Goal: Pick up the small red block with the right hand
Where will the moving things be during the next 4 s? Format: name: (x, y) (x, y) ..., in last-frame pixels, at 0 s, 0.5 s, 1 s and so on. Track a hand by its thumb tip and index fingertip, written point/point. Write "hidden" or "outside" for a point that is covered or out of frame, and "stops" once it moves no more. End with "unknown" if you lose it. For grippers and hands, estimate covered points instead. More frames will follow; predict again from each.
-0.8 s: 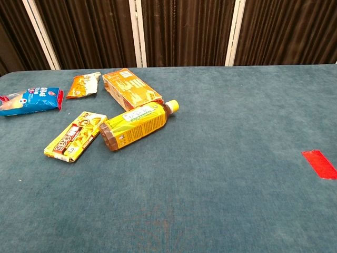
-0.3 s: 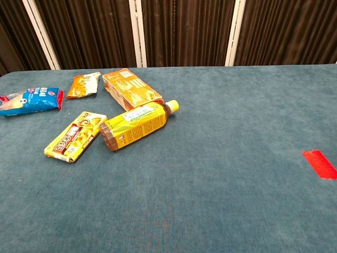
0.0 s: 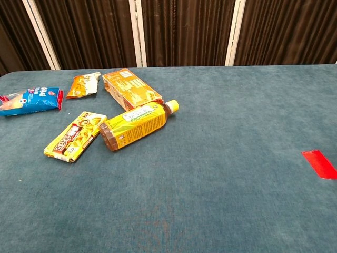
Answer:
red tape strip: (320, 164) (320, 164) (320, 164) (320, 164) (319, 163) (316, 160) (311, 144) (304, 121) (300, 108)
right robot hand: outside outside outside (329, 181)/(334, 168) (325, 176)/(332, 170) (323, 170)/(330, 167) (317, 144)/(324, 142) (312, 113)/(319, 112) (312, 99)/(318, 97)

